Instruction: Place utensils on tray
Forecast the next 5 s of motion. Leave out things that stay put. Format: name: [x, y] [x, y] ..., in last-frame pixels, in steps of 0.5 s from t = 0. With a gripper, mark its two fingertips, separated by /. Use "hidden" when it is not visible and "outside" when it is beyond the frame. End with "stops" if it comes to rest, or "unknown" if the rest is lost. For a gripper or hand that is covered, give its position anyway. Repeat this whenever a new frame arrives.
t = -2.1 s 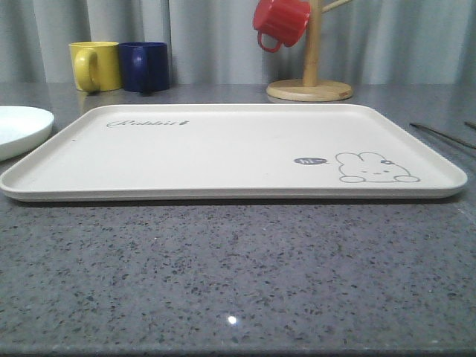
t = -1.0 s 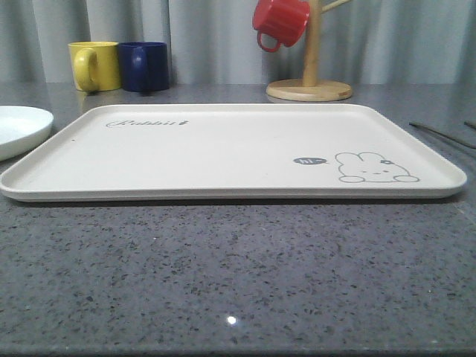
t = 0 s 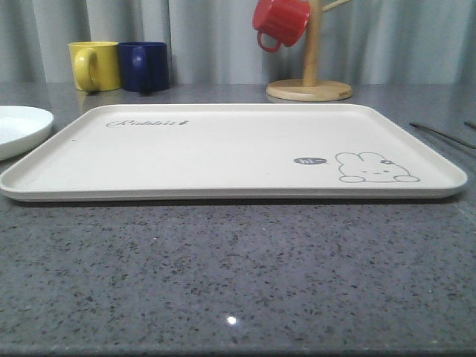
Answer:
white round plate: [21, 132] [21, 132] [21, 132] [21, 123] [20, 81] [19, 38] [84, 63] [133, 116] [143, 140] stops
robot's left gripper: outside outside outside outside outside outside outside [45, 49]/[47, 49] [49, 63]/[55, 61] [27, 24]/[63, 14] outside

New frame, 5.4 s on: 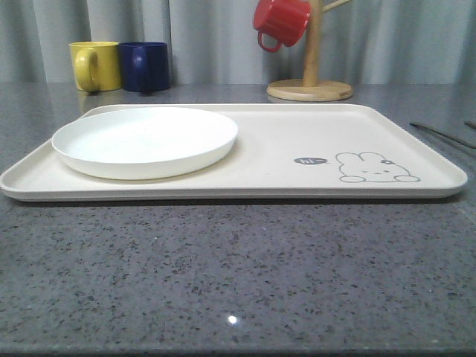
metal fork: [448, 137] [448, 137] [448, 137] [448, 137] [448, 137] [448, 137] [447, 135] [445, 129] [439, 108] [379, 82] [303, 122]
robot's right gripper: outside outside outside outside outside outside [439, 102]/outside [433, 138]/[461, 138] [441, 100]/[446, 100] [347, 55]/[352, 56] [281, 106]/[286, 106]

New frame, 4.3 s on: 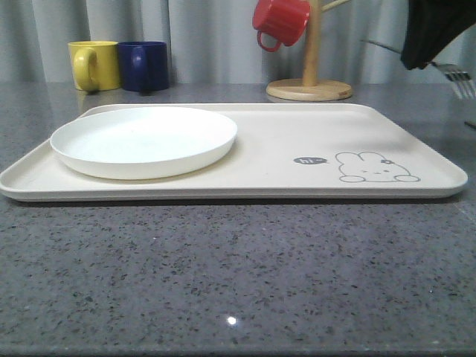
metal fork: [425, 63] [309, 111] [295, 138] [292, 141] stops
pair of metal chopsticks: [471, 125] [471, 125] [471, 125] [471, 125] [471, 125] [471, 125] [471, 125] [468, 126] [466, 115] [445, 103] [389, 124]
robot's right gripper: [398, 50]/[403, 50] [289, 89]/[294, 89] [275, 117]/[279, 118] [265, 124]/[287, 127] [304, 76]/[337, 79] [456, 76]/outside outside outside outside [447, 73]/[457, 74] [317, 100]/[326, 102]

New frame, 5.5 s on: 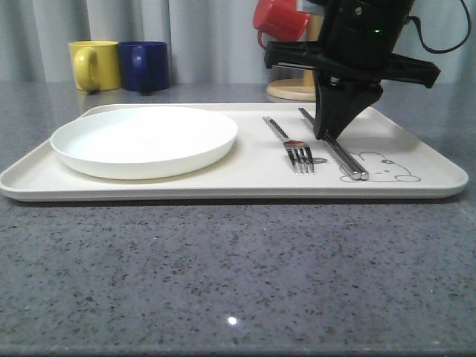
metal spoon: hidden hidden hidden hidden hidden hidden [440, 86] [410, 115] [381, 147] stops
robot's right gripper: [308, 121]/[318, 122] [305, 107]/[332, 111] outside outside outside outside outside [353, 101]/[358, 101] [352, 127]/[357, 127] [342, 132]/[363, 134] [354, 89]/[385, 91]

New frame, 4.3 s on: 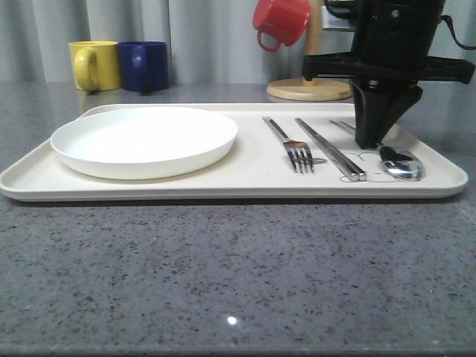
robot's right gripper: [350, 133]/[357, 133] [340, 128]/[369, 129] [435, 3]/[472, 4] outside outside outside outside outside outside outside outside

